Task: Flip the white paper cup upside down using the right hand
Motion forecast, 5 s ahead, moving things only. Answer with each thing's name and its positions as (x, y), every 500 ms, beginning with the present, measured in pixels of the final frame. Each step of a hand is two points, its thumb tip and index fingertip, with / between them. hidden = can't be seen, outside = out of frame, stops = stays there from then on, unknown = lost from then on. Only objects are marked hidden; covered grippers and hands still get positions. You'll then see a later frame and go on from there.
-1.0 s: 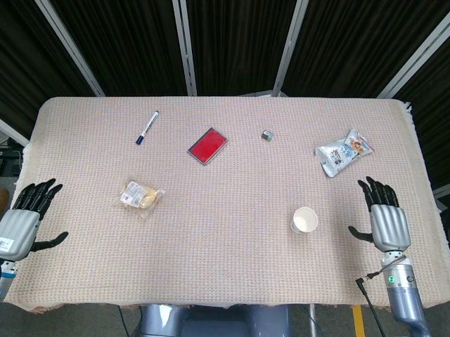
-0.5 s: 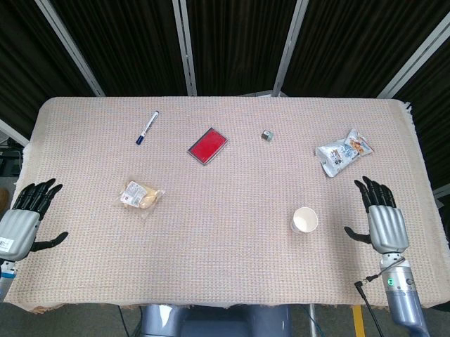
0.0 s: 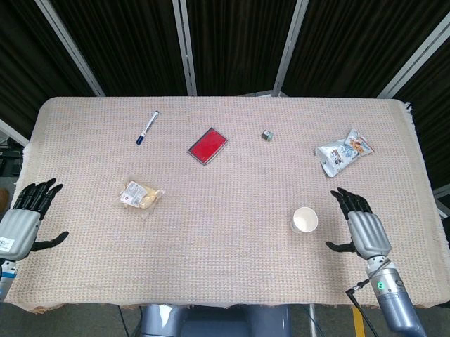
white paper cup: (304, 220) (304, 220) (304, 221) (302, 223) (293, 218) (272, 212) (280, 212) (291, 210) stops
right robot hand: (327, 243)/(331, 192) (314, 244)/(313, 197) (306, 239)/(305, 201) (300, 236)/(300, 209) (291, 227)/(292, 206) (270, 220)/(271, 201) (280, 220)/(282, 201) (291, 222)/(297, 190) (287, 223)/(291, 192) (284, 220)/(286, 195) (283, 218)/(286, 198)

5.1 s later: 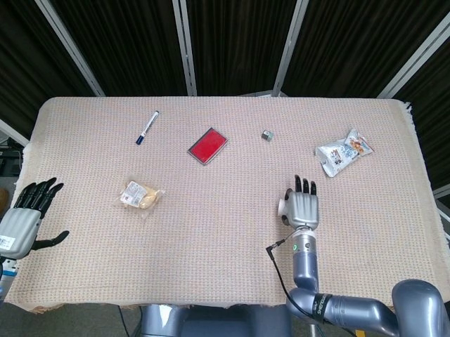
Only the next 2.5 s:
white paper cup: (292, 208) (274, 194) (277, 200) (281, 207) (285, 209) (285, 209)
right robot hand: (283, 217)/(286, 199) (266, 201)/(273, 183) (269, 203)/(278, 187) (277, 211)/(288, 193) (295, 217)/(307, 189) (309, 218)/(323, 184)

